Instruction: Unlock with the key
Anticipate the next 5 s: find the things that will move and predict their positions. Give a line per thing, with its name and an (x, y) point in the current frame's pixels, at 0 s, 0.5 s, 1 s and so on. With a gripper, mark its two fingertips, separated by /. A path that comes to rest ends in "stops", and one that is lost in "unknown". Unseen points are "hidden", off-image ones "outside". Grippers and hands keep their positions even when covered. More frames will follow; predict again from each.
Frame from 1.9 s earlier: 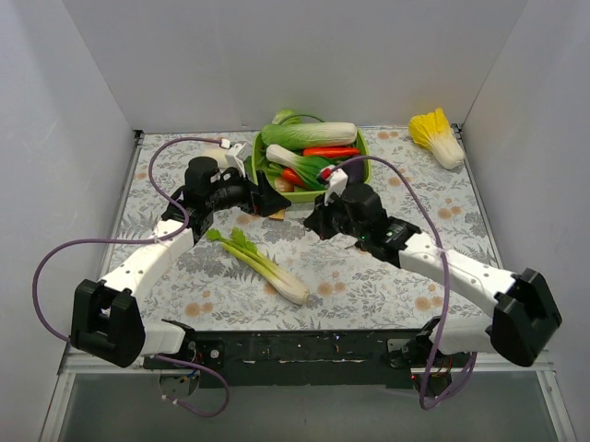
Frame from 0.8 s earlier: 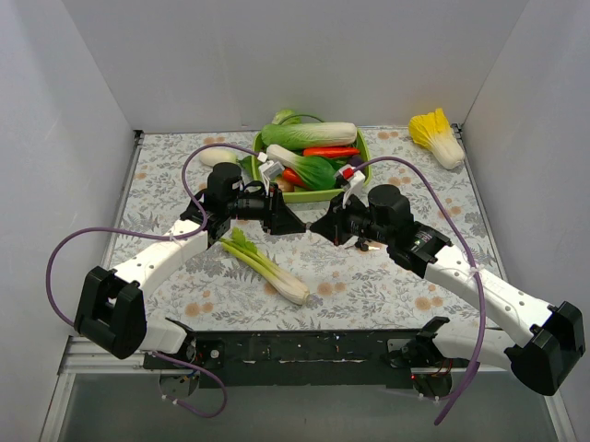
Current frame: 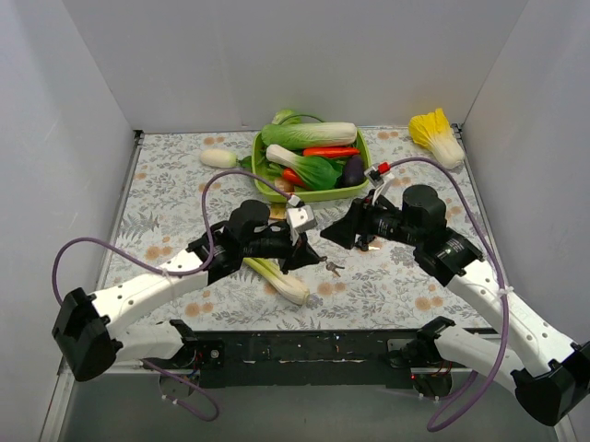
small silver keys on ring: (331, 266) hidden hidden hidden hidden hidden hidden hidden hidden hidden (341, 238)
robot's left gripper: (319, 257)/(319, 259) (327, 252)/(328, 254) (333, 251)/(333, 253) (336, 245)/(337, 247) (337, 245)/(337, 248) (338, 248)/(339, 250) (337, 248)/(338, 250) (337, 248)/(340, 258) (322, 239)/(345, 270) (322, 245)/(344, 247) (335, 253)/(348, 252)
robot's right gripper: (321, 232)/(333, 224) (327, 250)/(336, 253) (336, 243)/(342, 249) (341, 249)/(345, 254) (340, 249)/(343, 254) (340, 244)/(343, 250) (339, 245)/(341, 248) (340, 246)/(340, 246) (343, 243)/(343, 243) (343, 234)/(343, 234) (343, 234)/(343, 234)

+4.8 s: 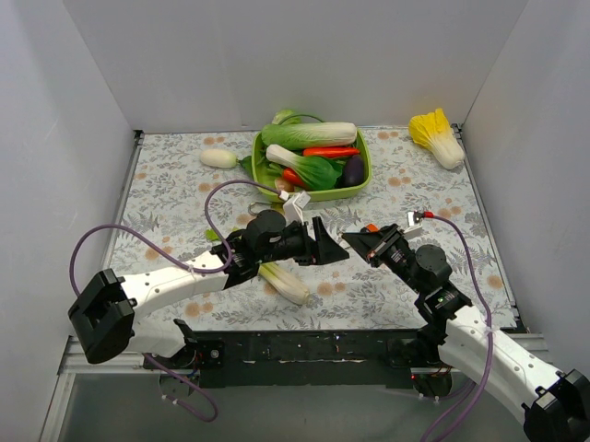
small silver keys on ring: (341, 237) (340, 239) (339, 242) (320, 266) (315, 286) (313, 294) (313, 296) (320, 283) (332, 261) (351, 250) (351, 259)
robot's left gripper: (333, 254)/(348, 253) (340, 248)/(345, 248) (341, 248)/(342, 248) (315, 272)/(316, 273) (308, 295)/(309, 296) (307, 301)/(307, 301) (308, 300)/(308, 301) (307, 301)/(308, 302) (294, 250)/(312, 263) (277, 226)/(304, 231) (261, 211)/(290, 216)
robot's right gripper: (343, 234)/(343, 234) (342, 235)/(342, 235) (342, 236)/(342, 236) (342, 236)/(350, 237) (319, 280)/(322, 273) (318, 293)/(318, 287) (316, 293)/(316, 290) (315, 292)/(315, 292) (335, 257)/(335, 257) (355, 245)/(355, 245) (356, 257)/(356, 257)

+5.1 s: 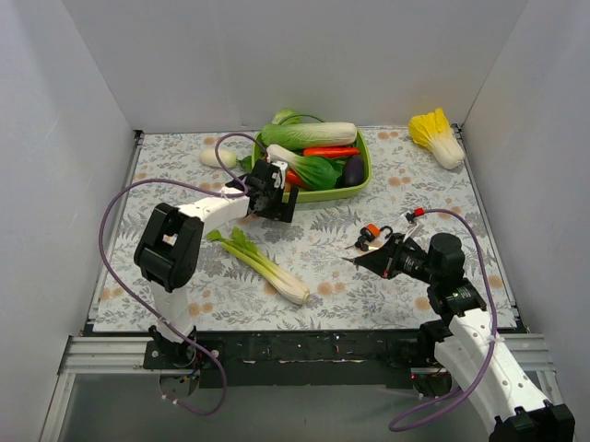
brass padlock: hidden hidden hidden (289, 236) (295, 240) (302, 243) stops
small silver keys on ring: (350, 262) (350, 262) (351, 262) (355, 260) (345, 262) (329, 262) (327, 255) stops
robot's left gripper: (262, 212)/(290, 218) (263, 211)/(288, 218) (267, 213)/(281, 217) (274, 230)/(287, 233) (297, 247)/(306, 253) (299, 250)/(308, 257) stops
robot's right gripper: (356, 258)/(356, 258) (355, 258)/(355, 258) (355, 261)/(355, 261) (361, 259)/(361, 259) (354, 256)/(354, 256) (329, 260)/(329, 260) (330, 253)/(330, 253) (331, 252)/(331, 252) (330, 254)/(330, 254) stops

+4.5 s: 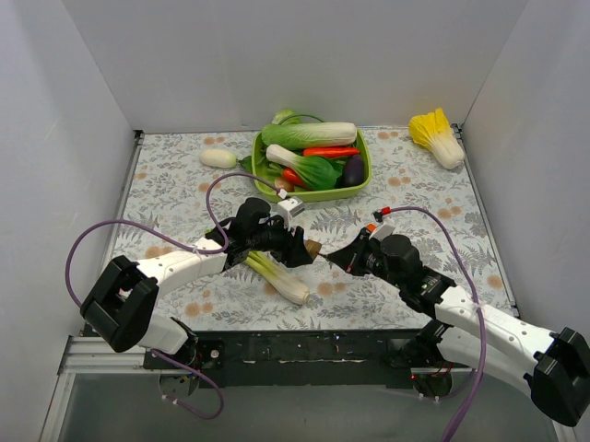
robot's left gripper: (304, 251)/(313, 259) (303, 251)/(312, 259) (300, 252)/(310, 260) (298, 253)/(308, 260) (296, 252)/(307, 259) (298, 251)/(309, 260) (298, 252)/(308, 262) (297, 253)/(307, 263) (297, 254)/(307, 264) (295, 255)/(306, 265) (324, 271)/(325, 273)

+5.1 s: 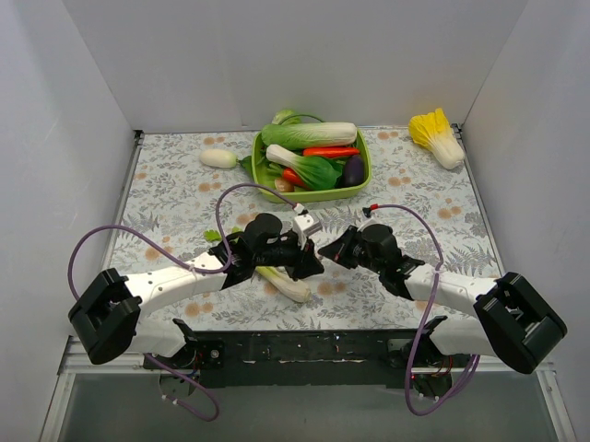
small silver keys on ring: (319, 254) (321, 259) (322, 262) (321, 264) (318, 267) (315, 269) (312, 271) (310, 272) (311, 271) (313, 270) hidden
robot's left gripper: (323, 267)/(324, 270) (299, 249)/(323, 258) (295, 257)/(321, 262) (302, 261)/(316, 264) (303, 263)/(316, 265) (297, 268)/(310, 271) (295, 268)/(306, 273) (294, 268)/(305, 273) (297, 267)/(308, 272) (296, 268)/(315, 277) (296, 265)/(317, 275)
robot's right gripper: (319, 250)/(319, 250) (322, 256)/(322, 256) (322, 257)/(322, 257) (322, 258)/(322, 258) (321, 259)/(321, 259) (315, 266)/(315, 266) (311, 267)/(311, 267) (308, 266)/(308, 266) (313, 266)/(313, 266) stops

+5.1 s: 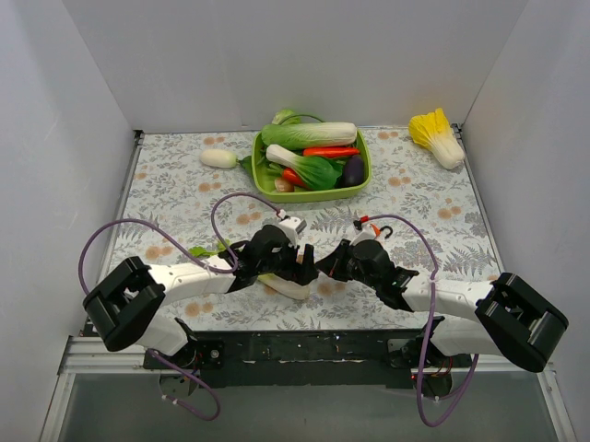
brass padlock: (296, 262) (297, 262) (299, 262) (298, 259) (298, 249) (299, 251) (301, 247) (308, 252) (312, 258) (313, 264) (313, 264)
small silver keys on ring: hidden (318, 269) (317, 270) (314, 269) (312, 262) (312, 267) (314, 265) (321, 268) (325, 275) (325, 281) (325, 282)
robot's left gripper: (296, 264)/(318, 274) (295, 265)/(318, 271) (300, 266)/(312, 270) (298, 264)/(310, 270) (297, 252)/(310, 262) (296, 254)/(309, 265) (298, 250)/(311, 262) (306, 254)/(318, 265) (314, 264)/(323, 277) stops
robot's right gripper: (316, 264)/(316, 264) (317, 264)/(317, 264) (317, 264)/(317, 264) (314, 264)/(314, 264) (314, 256)/(314, 256) (314, 261)/(314, 261) (316, 259)/(316, 259) (323, 258)/(326, 260) (328, 254)/(341, 256) (318, 264)/(326, 265) (318, 269)/(318, 269)

